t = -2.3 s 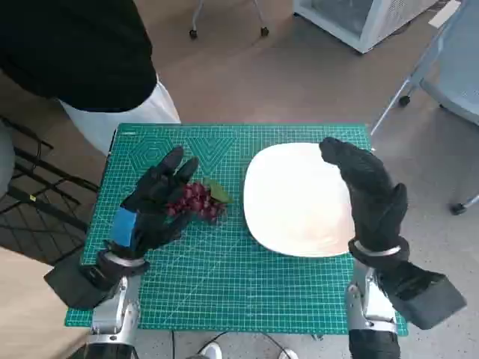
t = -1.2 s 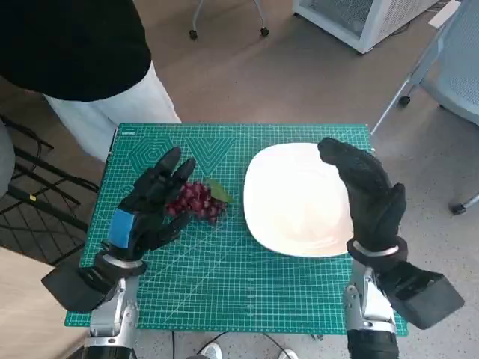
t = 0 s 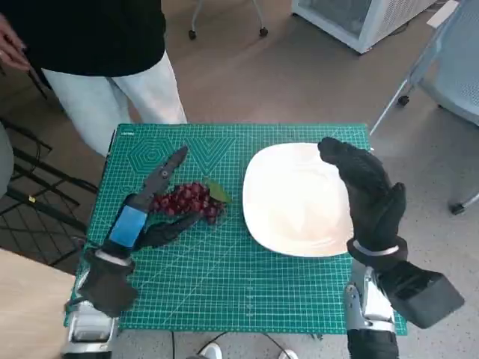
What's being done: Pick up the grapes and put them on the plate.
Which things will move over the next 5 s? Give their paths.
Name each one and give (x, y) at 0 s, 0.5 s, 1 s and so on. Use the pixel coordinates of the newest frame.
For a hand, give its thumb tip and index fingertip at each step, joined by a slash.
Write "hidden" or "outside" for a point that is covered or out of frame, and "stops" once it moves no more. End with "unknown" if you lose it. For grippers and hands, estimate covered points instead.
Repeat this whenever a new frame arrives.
left black-gloved robot hand: (199, 215)/(185, 149) (188, 233)/(184, 156) (197, 241)/(196, 162) (200, 236)/(205, 160) (202, 227)/(209, 156) (200, 219)/(206, 160) (198, 215)/(204, 167) (199, 212)/(207, 168) (200, 208)/(209, 170) (201, 204)/(211, 172) (201, 202)/(211, 173)

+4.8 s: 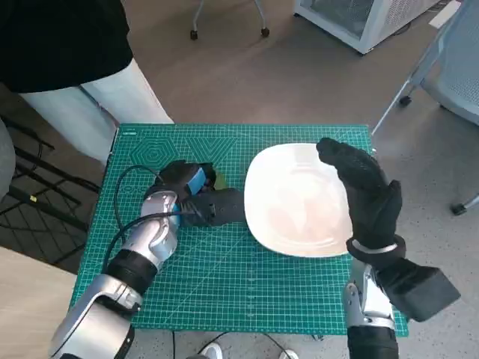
bunch of red grapes: (192, 194) (192, 194) (192, 194) (190, 192) (187, 182) (186, 177) (202, 179) (224, 180) (269, 178) (291, 186) (296, 192)
left black-gloved robot hand: (201, 202)/(212, 173) (201, 202)/(211, 173) (200, 202)/(210, 173) (199, 202)/(208, 169) (199, 195)/(205, 153) (196, 195)/(202, 147) (211, 196)/(218, 148) (231, 197)/(241, 148) (272, 196)/(292, 145) (291, 202)/(320, 155) (297, 205)/(324, 161)
right black-gloved robot hand: (395, 182)/(320, 144) (397, 180)/(320, 143) (397, 180)/(320, 142) (397, 179)/(319, 142) (396, 180)/(319, 142) (396, 180)/(319, 142) (401, 180)/(323, 142) (407, 182)/(327, 142) (418, 191)/(336, 145) (430, 199)/(347, 149) (437, 201)/(354, 148)

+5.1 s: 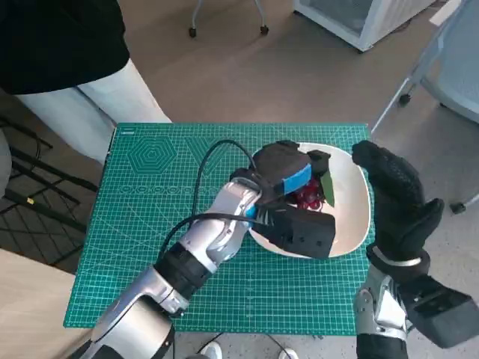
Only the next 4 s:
bunch of red grapes: (296, 193) (298, 194) (297, 199) (295, 205) stops
left black-gloved robot hand: (298, 206)/(325, 162) (300, 205)/(326, 162) (305, 208)/(332, 159) (304, 207)/(330, 147) (274, 188)/(283, 122) (228, 174)/(216, 106) (201, 182)/(197, 130) (185, 187)/(184, 132) (185, 194)/(185, 141)
right black-gloved robot hand: (439, 201)/(356, 148) (440, 200)/(357, 147) (436, 199)/(354, 148) (432, 198)/(351, 148) (432, 195)/(350, 146) (426, 193)/(344, 145) (424, 190)/(342, 142) stops

